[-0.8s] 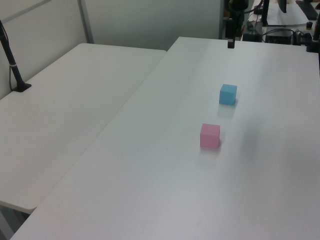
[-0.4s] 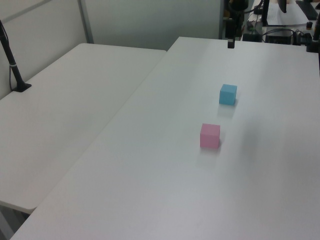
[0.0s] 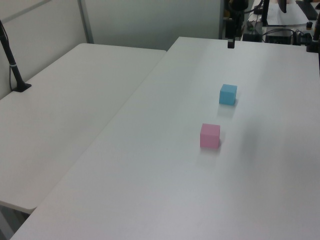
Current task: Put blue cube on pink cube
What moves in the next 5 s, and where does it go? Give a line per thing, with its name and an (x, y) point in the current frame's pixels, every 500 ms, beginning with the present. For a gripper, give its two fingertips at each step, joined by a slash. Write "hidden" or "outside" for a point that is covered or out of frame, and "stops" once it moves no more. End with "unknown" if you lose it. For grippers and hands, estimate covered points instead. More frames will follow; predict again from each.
blue cube: (228, 94) (228, 94) (228, 94) (228, 94) (228, 94) (228, 94) (228, 94) (228, 94) (229, 90) (230, 65) (225, 58)
gripper: (238, 37)/(231, 48) (238, 37)/(231, 48) (242, 32)/(235, 42) (243, 31)/(237, 41) (235, 58)/(230, 68) (233, 79)/(228, 89) (233, 85)/(228, 96) (230, 93)/(227, 100) (230, 92)/(227, 99) (232, 67)/(228, 73) (230, 51)/(226, 58)

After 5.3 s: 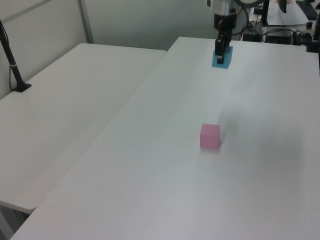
blue cube: (222, 57) (215, 80) (214, 95) (211, 112) (209, 120) (209, 123) stops
gripper: (224, 57)/(220, 64) (217, 79)/(213, 87) (217, 92)/(213, 101) (212, 112)/(209, 121) (212, 117)/(209, 126) (209, 121)/(207, 131) (210, 122)/(208, 131) (211, 117)/(208, 132) (214, 105)/(210, 120) (230, 65)/(227, 78) (251, 33)/(247, 44)

